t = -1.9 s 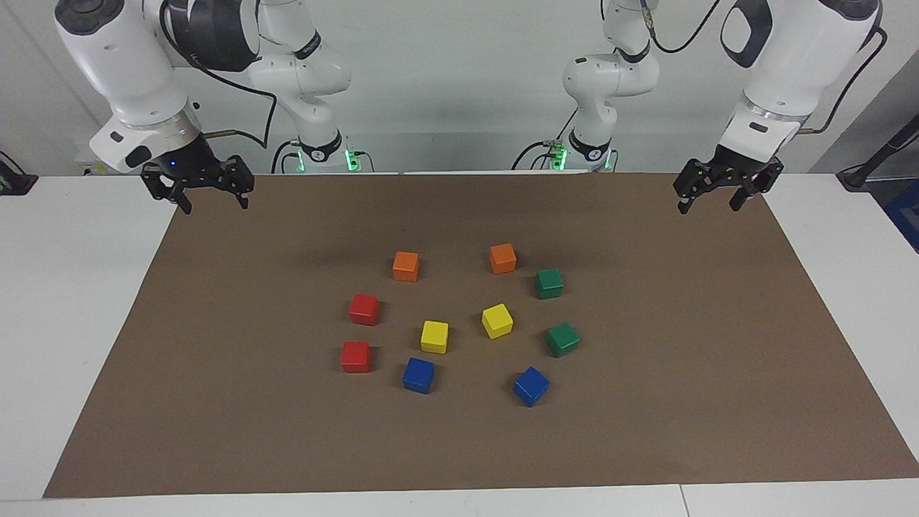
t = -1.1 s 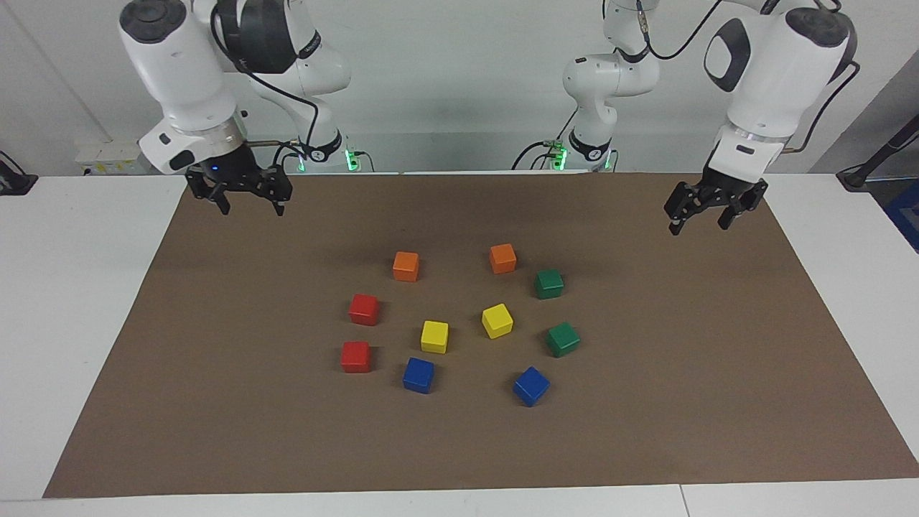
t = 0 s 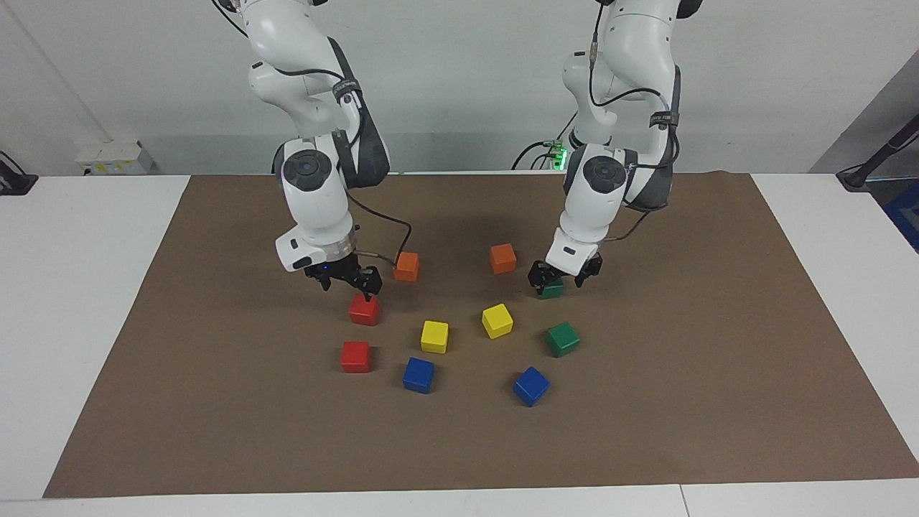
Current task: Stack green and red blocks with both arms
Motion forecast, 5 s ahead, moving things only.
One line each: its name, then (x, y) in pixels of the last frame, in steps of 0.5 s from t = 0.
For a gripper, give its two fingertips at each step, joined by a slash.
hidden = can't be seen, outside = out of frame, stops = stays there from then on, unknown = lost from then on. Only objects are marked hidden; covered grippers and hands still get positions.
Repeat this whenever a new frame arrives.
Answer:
red block: (365, 310) (365, 310) (365, 310) (345, 306) (265, 289) (241, 301) (244, 313) stops
green block: (549, 283) (551, 283) (591, 285) (683, 300) (682, 315) stops
green block: (563, 339) (563, 339) (563, 339) (563, 339) (563, 339) (563, 339) (563, 339) (563, 339) (565, 336) (593, 318) (716, 303)
robot's left gripper: (541, 293)/(577, 285) (535, 295)/(566, 288) (578, 293)/(598, 289) (677, 313)/(700, 311) (672, 326)/(695, 324) (660, 320)/(699, 317) (564, 341)/(600, 325) (561, 353)/(592, 334) (556, 352)/(580, 335) (585, 326)/(606, 316) (700, 310)/(725, 307)
robot's right gripper: (329, 289)/(367, 299) (341, 295)/(378, 305) (353, 306)/(381, 312) (353, 305)/(374, 311) (263, 280)/(287, 282) (231, 299)/(254, 299) (237, 314)/(262, 314) (228, 300)/(273, 300) (299, 331)/(343, 336) (323, 360)/(368, 363) (334, 367)/(377, 370)

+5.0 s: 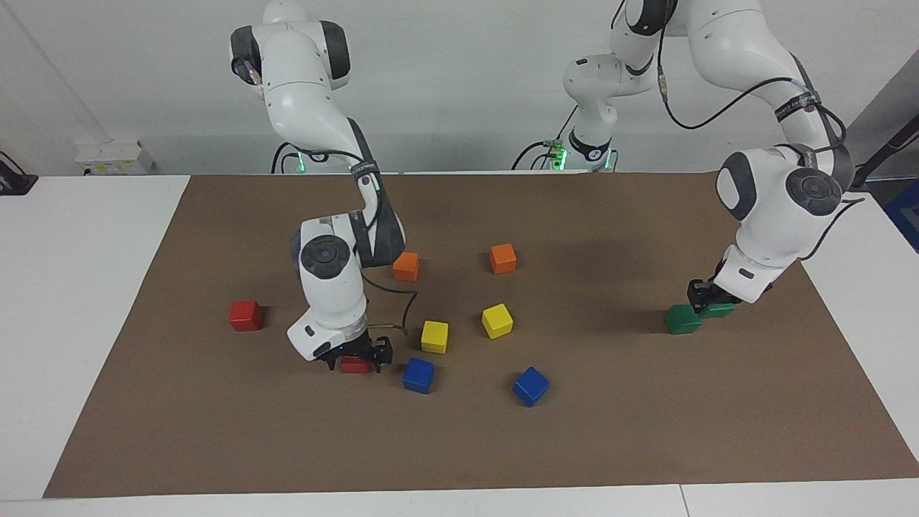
red block: (356, 356) (352, 355) (290, 322) (243, 301) stops
green block: (717, 303) (702, 309) stops
robot's left gripper: (699, 309)/(724, 306) (687, 314)/(712, 314) (685, 314)/(708, 313) (683, 315)/(706, 315) (676, 309)/(713, 308) (709, 242)/(755, 240) (708, 220)/(754, 217) (693, 225)/(738, 222) (694, 214)/(739, 210) stops
robot's right gripper: (334, 367)/(377, 370) (345, 370)/(369, 371) (306, 337)/(333, 339) (226, 311)/(252, 310) (225, 316)/(250, 315) (227, 317)/(252, 316) (215, 315)/(257, 313) (194, 275)/(242, 271) (183, 207)/(235, 201) (184, 200)/(236, 194) (180, 200)/(234, 195)

